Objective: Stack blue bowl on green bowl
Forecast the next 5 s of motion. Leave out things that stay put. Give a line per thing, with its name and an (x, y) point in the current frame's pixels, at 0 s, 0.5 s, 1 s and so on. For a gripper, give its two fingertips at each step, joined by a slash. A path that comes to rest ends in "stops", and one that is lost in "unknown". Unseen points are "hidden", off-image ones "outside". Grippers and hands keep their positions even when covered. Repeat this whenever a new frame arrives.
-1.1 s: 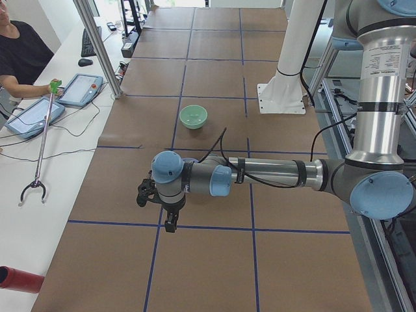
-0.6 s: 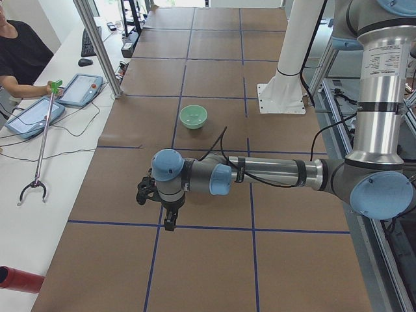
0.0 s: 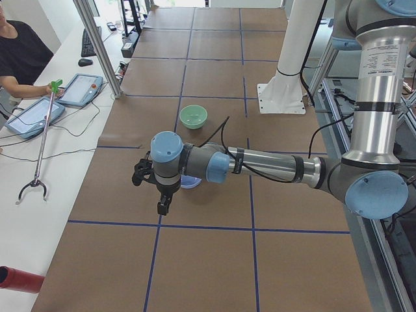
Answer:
blue bowl: (187, 174) (187, 174) (187, 174) (187, 174) (188, 167) (191, 155) (192, 128) (194, 106) (194, 99) (193, 107) (193, 111)
robot gripper: (162, 214)/(165, 209) (175, 200)/(177, 193) (182, 195)/(183, 187) (185, 195)/(186, 187) (187, 188)/(189, 180) (189, 175)/(191, 168) (191, 144)/(192, 138) (194, 119)/(194, 114) (196, 111)/(195, 106) (193, 118)/(194, 113) (194, 121)/(194, 115)

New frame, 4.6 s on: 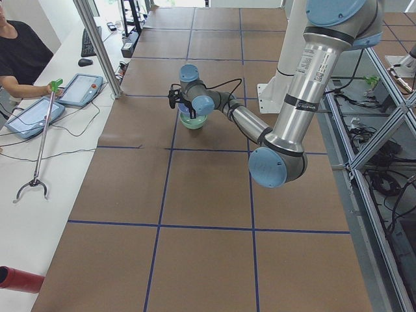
robot gripper: (193, 119)/(194, 114) (195, 122)/(194, 116) (191, 128)/(191, 122) (173, 145)/(175, 139) (156, 161)/(160, 156) (159, 205)/(162, 200) (168, 236)/(171, 230) (174, 243)/(177, 237) (176, 243)/(179, 237) stops

